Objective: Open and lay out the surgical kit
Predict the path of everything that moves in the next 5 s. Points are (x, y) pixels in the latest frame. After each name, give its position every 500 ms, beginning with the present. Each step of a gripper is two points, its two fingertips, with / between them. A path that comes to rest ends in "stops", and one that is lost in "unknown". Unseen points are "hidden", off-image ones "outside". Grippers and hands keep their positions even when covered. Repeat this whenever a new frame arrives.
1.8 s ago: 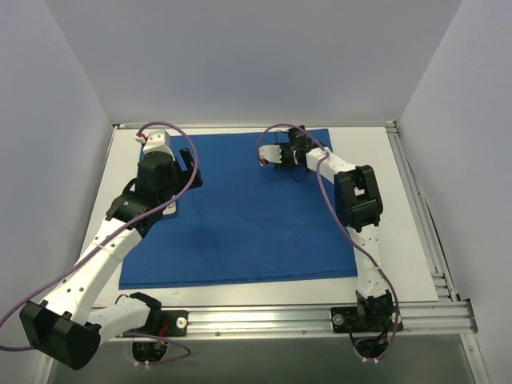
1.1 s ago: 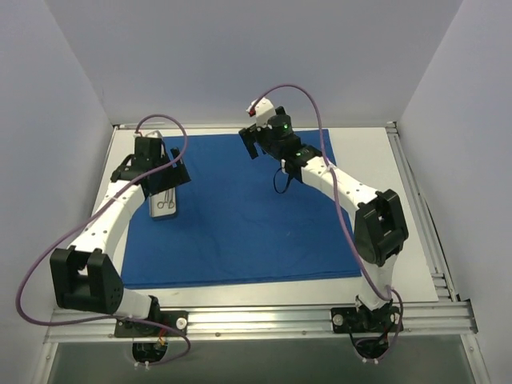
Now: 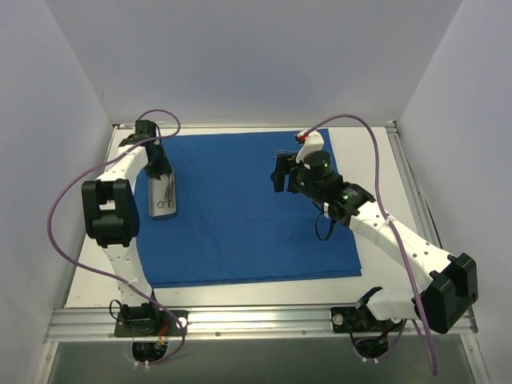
short steel tweezers: (170, 190) (170, 190) (170, 190) (170, 190) (168, 185) (170, 188) (170, 189) (170, 189) (169, 186) (169, 176) (205, 189)
robot's left gripper: (160, 179)/(169, 176) (162, 179)/(170, 176) (166, 182)/(174, 178) (170, 179)/(171, 179) (163, 169)/(163, 169) (161, 167)/(166, 165) (164, 176)/(171, 173) (166, 178)/(172, 176) (168, 178)/(168, 178) (164, 162)/(164, 162) (206, 173)/(207, 173)
robot's right gripper: (272, 176)/(290, 173) (272, 177)/(291, 174) (272, 177)/(291, 174) (272, 178)/(291, 175) (270, 181)/(289, 178) (267, 180)/(287, 177) (267, 180)/(287, 176) (267, 180)/(287, 176) (267, 180)/(287, 177) (254, 182)/(276, 175) (223, 187)/(235, 180)

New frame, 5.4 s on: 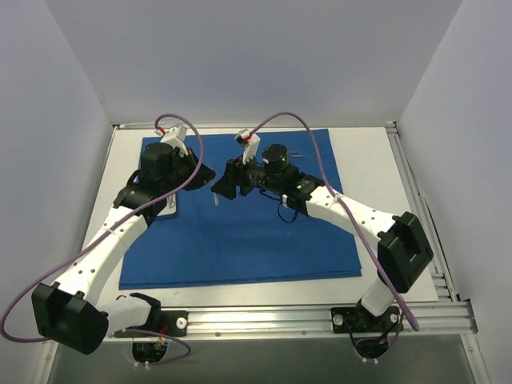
robot's left gripper: (214, 172)/(214, 172) (214, 173)/(214, 173) (198, 175)/(214, 170) (185, 174)/(203, 169) (191, 177)/(210, 174) (194, 179)/(212, 176) stops
robot's right gripper: (212, 188)/(221, 182) (210, 190)/(214, 188) (218, 189)/(219, 189) (277, 153)/(278, 153) (291, 153)/(291, 152) (284, 151)/(284, 151) (274, 150)/(274, 150) (283, 160)/(283, 159) (286, 159)/(286, 158) stops

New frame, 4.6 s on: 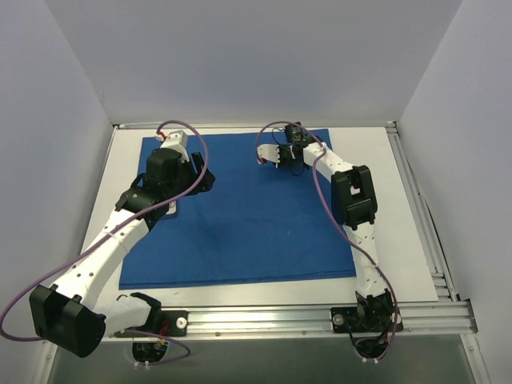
robot's left gripper: (196, 180)/(214, 177) (196, 179)/(214, 176) (196, 179)/(215, 176) (195, 179)/(214, 175) (185, 179)/(203, 174) (166, 184)/(183, 177) (157, 181)/(165, 178) (166, 186)/(169, 185) (167, 190)/(173, 188) stops
robot's right gripper: (288, 159)/(288, 158) (288, 159)/(288, 157) (288, 160)/(288, 157) (290, 162)/(290, 157) (283, 148)/(293, 125) (253, 138)/(278, 128) (251, 164)/(270, 159) (266, 174)/(285, 169) (268, 176)/(287, 171) stops

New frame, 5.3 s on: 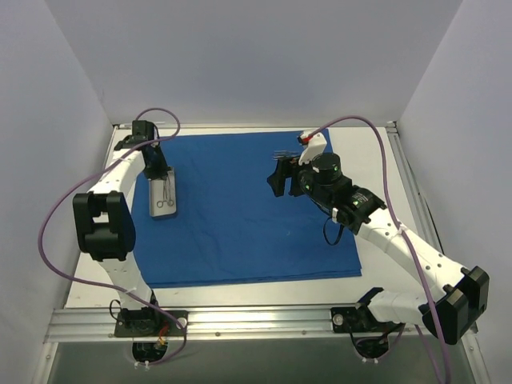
long flat steel tweezers: (171, 188) (171, 188) (171, 188) (172, 188) (174, 189) (172, 188) (190, 182) (222, 176) (234, 180) (236, 183) (238, 186)
robot's left gripper: (165, 178)/(165, 178) (163, 175)/(164, 174) (164, 185)/(168, 183) (170, 190)/(174, 189) (172, 193)/(176, 192) (172, 192)/(172, 192) (165, 167)/(165, 167) (222, 177)/(222, 177) (235, 182)/(235, 182) (237, 184)/(237, 184) (235, 184)/(239, 188)
robot's right gripper: (268, 179)/(288, 174) (264, 182)/(285, 177) (263, 184)/(284, 179) (264, 184)/(285, 178) (264, 183)/(285, 178) (265, 182)/(287, 176) (265, 185)/(289, 180) (249, 168)/(266, 164) (240, 172)/(250, 168) (237, 171)/(242, 168) (236, 173)/(236, 173)

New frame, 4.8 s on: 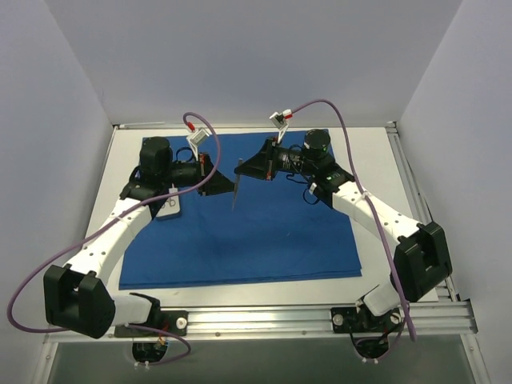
long flat steel tweezers: (237, 185) (239, 188) (241, 187) (242, 181) (242, 174) (232, 182) (230, 193) (234, 202) stops
robot's left gripper: (238, 186)/(238, 186) (229, 186)/(237, 192) (230, 178)/(236, 191) (242, 187)/(246, 197) (245, 195)/(245, 195) (230, 200)/(230, 200) (231, 210)/(231, 209) (235, 217)/(235, 217) (236, 216)/(236, 216) (238, 215)/(237, 214) (238, 210)/(238, 210)
robot's right gripper: (235, 172)/(235, 172) (238, 176)/(238, 176) (240, 176)/(240, 176) (241, 166)/(241, 166) (243, 165)/(253, 161) (261, 193)/(269, 185) (247, 216)/(252, 202) (247, 204)/(249, 194) (241, 202)/(242, 196) (244, 192)/(244, 192) (244, 197)/(246, 186)

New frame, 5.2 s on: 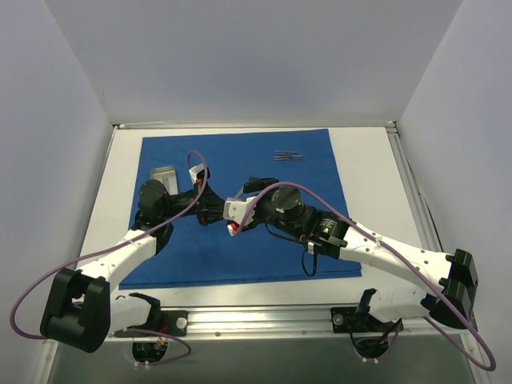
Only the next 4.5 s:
robot's left gripper: (238, 210)/(238, 210) (237, 212)/(237, 212) (227, 213)/(220, 192) (198, 196)/(204, 179) (197, 204)/(206, 187) (198, 205)/(207, 188) stops
robot's right gripper: (244, 199)/(247, 182) (237, 192)/(238, 187) (248, 184)/(248, 183) (279, 147)/(279, 146) (287, 166)/(287, 165) (291, 169)/(291, 169) (297, 162)/(297, 162) stops

